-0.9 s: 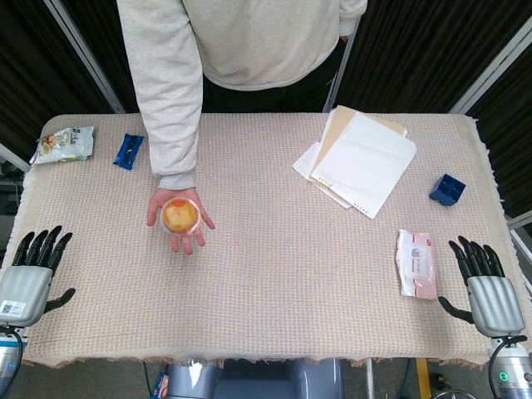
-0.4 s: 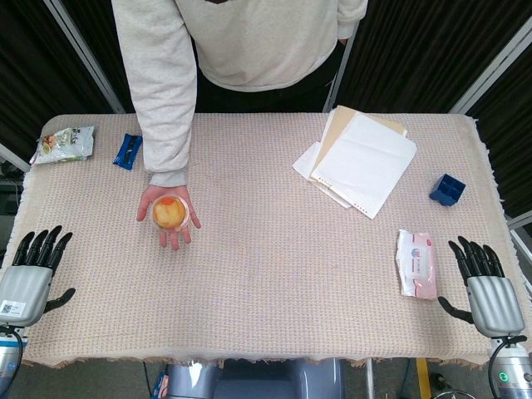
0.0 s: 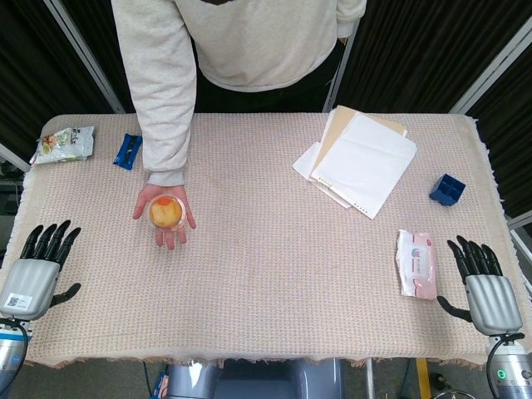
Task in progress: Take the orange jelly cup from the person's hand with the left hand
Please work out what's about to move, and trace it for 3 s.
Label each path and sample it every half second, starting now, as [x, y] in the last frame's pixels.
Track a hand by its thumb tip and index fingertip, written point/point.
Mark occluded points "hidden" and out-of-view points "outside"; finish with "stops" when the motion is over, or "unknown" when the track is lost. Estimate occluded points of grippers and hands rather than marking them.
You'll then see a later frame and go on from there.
orange jelly cup: [166, 212] [165, 214] [164, 214] [164, 217] [163, 223] [140, 248] [122, 269]
left robot hand: [79, 285]/[79, 229] [105, 252]/[114, 202] [149, 233]/[163, 189] [160, 234]/[172, 199] [159, 240]/[170, 205] [136, 265]/[147, 231] [117, 284]/[130, 253]

